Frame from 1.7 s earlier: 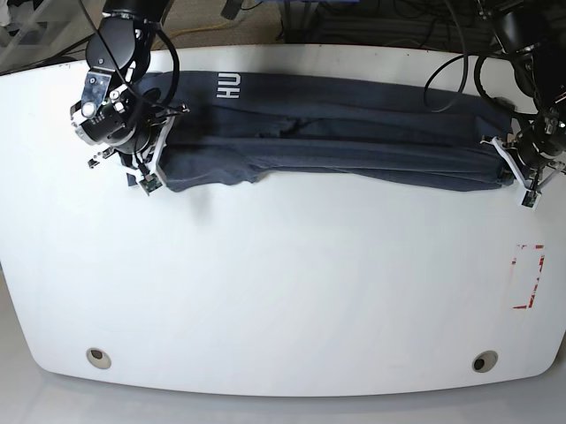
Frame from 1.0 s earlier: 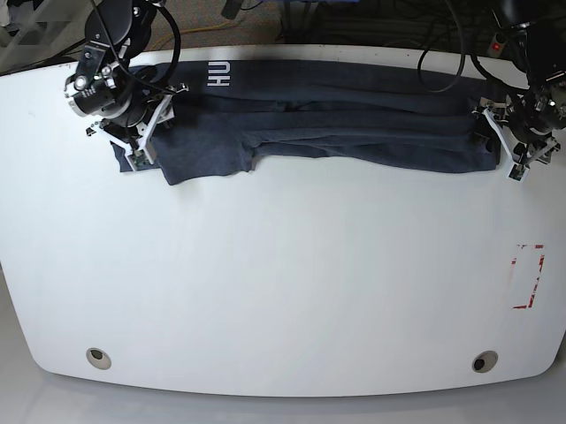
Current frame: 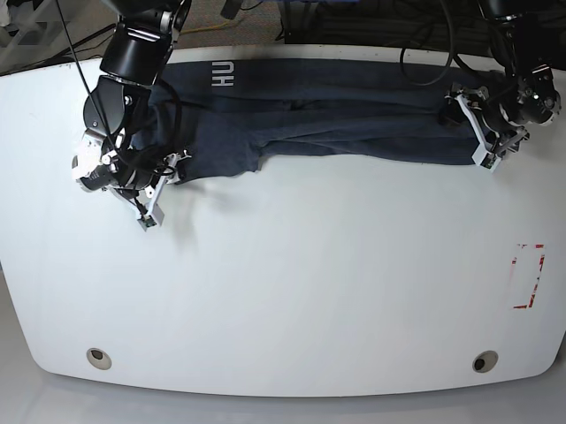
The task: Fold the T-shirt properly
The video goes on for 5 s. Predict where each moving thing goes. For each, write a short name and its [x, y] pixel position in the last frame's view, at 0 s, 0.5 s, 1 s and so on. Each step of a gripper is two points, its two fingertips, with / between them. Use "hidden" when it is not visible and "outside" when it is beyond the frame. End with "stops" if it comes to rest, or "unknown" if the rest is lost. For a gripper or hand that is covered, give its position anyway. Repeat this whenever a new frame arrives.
navy T-shirt with white lettering: [303, 113] [303, 112] [302, 111] [302, 110] [302, 110] [298, 134] [295, 169] stops
robot's left gripper: [477, 145]/[444, 130] [479, 145]/[446, 130] [481, 144]/[447, 129] [475, 149]/[442, 132] [473, 149]/[441, 132] [473, 167]/[441, 152] [474, 204]/[442, 191] [486, 185]/[452, 173] [512, 163]/[480, 160] [486, 177]/[461, 181] [470, 171]/[466, 172]
robot's right gripper: [180, 177]/[160, 183] [197, 179]/[192, 180] [170, 173]/[168, 173] [167, 126]/[156, 129] [199, 118]/[166, 130] [215, 133]/[186, 140] [198, 167]/[167, 173] [197, 167]/[167, 173] [199, 166]/[169, 172] stops

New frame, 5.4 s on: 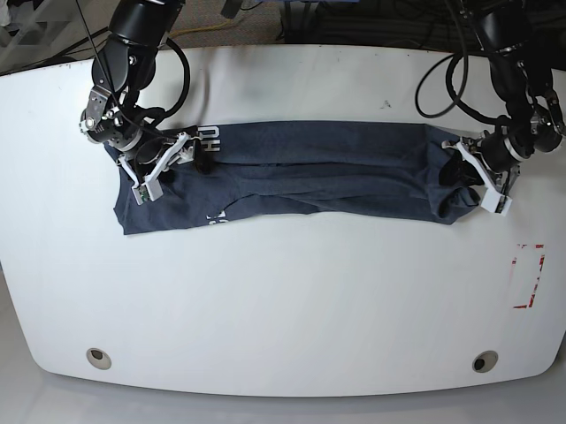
navy T-shirt with white lettering: [287, 172] [262, 174] [255, 175] [254, 176] [252, 171] [252, 170] [252, 170] [253, 170] [256, 169] stops
robot's left gripper: [454, 189]/[448, 187] [352, 203]/[346, 198] [318, 191]/[299, 171] [298, 222]/[272, 185] [344, 205]/[318, 171] [274, 193]/[257, 155] [325, 224]/[299, 190] [378, 192]/[358, 176] [373, 175]/[363, 169] [375, 176]/[365, 170] [378, 177]/[368, 171]
robot's right gripper: [202, 167]/[172, 173] [203, 167]/[172, 173] [203, 167]/[173, 172] [207, 171]/[178, 175] [194, 176]/[160, 184] [194, 176]/[160, 184] [179, 183]/[145, 189] [115, 206]/[85, 199] [138, 185]/[117, 175] [169, 189]/[147, 183] [126, 188]/[102, 182]

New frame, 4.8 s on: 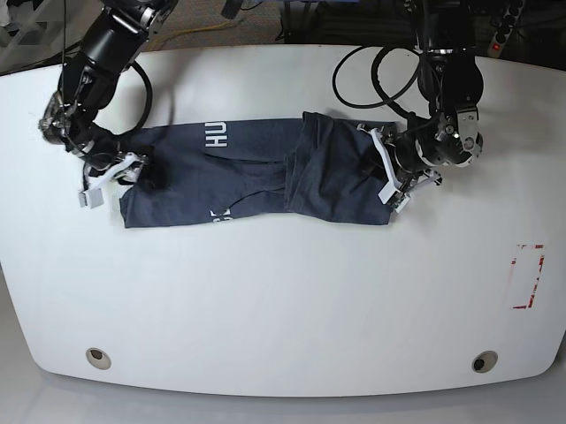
navy T-shirt with white lettering: [259, 170] [260, 170] [259, 169] [254, 170] [241, 176] [228, 182] [233, 186] [246, 189] stops
robot's left gripper: [374, 177]/[364, 171] [379, 177]/[369, 171] [378, 177]/[369, 171] [351, 182]/[342, 175] [278, 179]/[270, 173] [261, 174]/[253, 167] [263, 176]/[255, 169] [294, 206]/[284, 200] [353, 202]/[343, 194] [357, 208]/[348, 198] [254, 188]/[249, 176]
robot's right gripper: [156, 188]/[133, 182] [135, 187]/[113, 178] [178, 196]/[158, 190] [134, 195]/[131, 195] [134, 209]/[131, 210] [214, 210]/[211, 213] [255, 197]/[218, 231] [227, 194]/[188, 217] [298, 135]/[267, 168] [265, 162]/[231, 195] [194, 260]/[178, 267]

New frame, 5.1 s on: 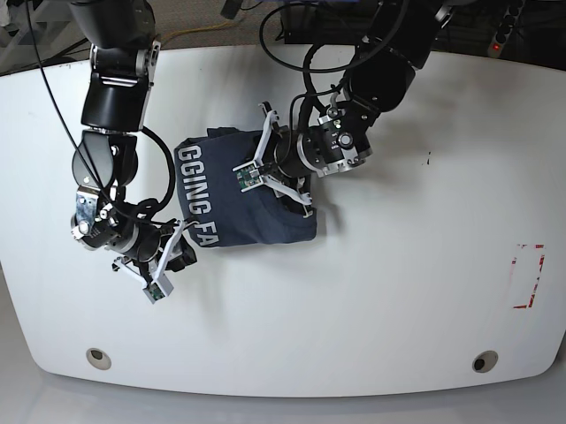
navy T-shirt with white lettering: [246, 188] [263, 192] [276, 192] [282, 192] [308, 182] [342, 168] [377, 162] [415, 172] [452, 182] [538, 180] [563, 168]
robot's left gripper: [252, 185]/[246, 173] [301, 202]/[294, 192] [339, 228]/[332, 217] [362, 235]/[353, 224] [386, 243]/[361, 224] [372, 239]/[338, 218] [382, 211]/[347, 196] [378, 174]/[344, 163] [441, 191]/[411, 177] [553, 187]/[528, 175] outside
robot's right gripper: [191, 264]/[181, 268] [198, 240]/[192, 242] [189, 274]/[182, 279] [221, 244]/[214, 250] [229, 178]/[223, 183] [300, 132]/[294, 139] [304, 166]/[298, 172] [276, 178]/[269, 183] [249, 186]/[242, 190] [241, 190]/[234, 195] [241, 191]/[234, 196]

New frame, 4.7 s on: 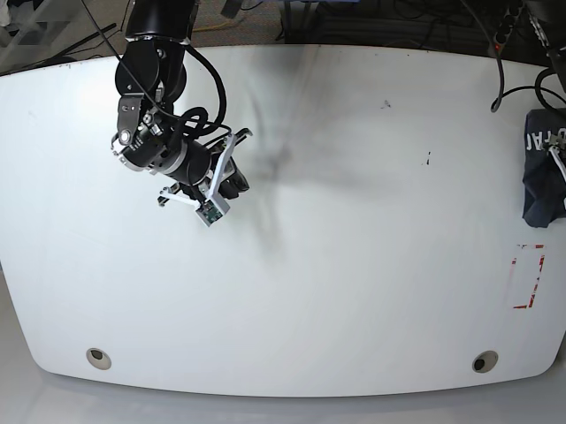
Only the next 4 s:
robot's left gripper: outside/[551, 169] outside/[546, 227] [458, 234]/[423, 223] [432, 147]/[396, 140] [419, 49]/[382, 42] [429, 3]/outside outside outside [404, 7]/[378, 8]
robot's right gripper: [242, 190]/[235, 195] [225, 210]/[218, 215] [192, 231]/[184, 235] [165, 170]/[157, 173] [167, 89]/[160, 92] [182, 2]/[175, 4] outside outside [214, 21]/[208, 21]

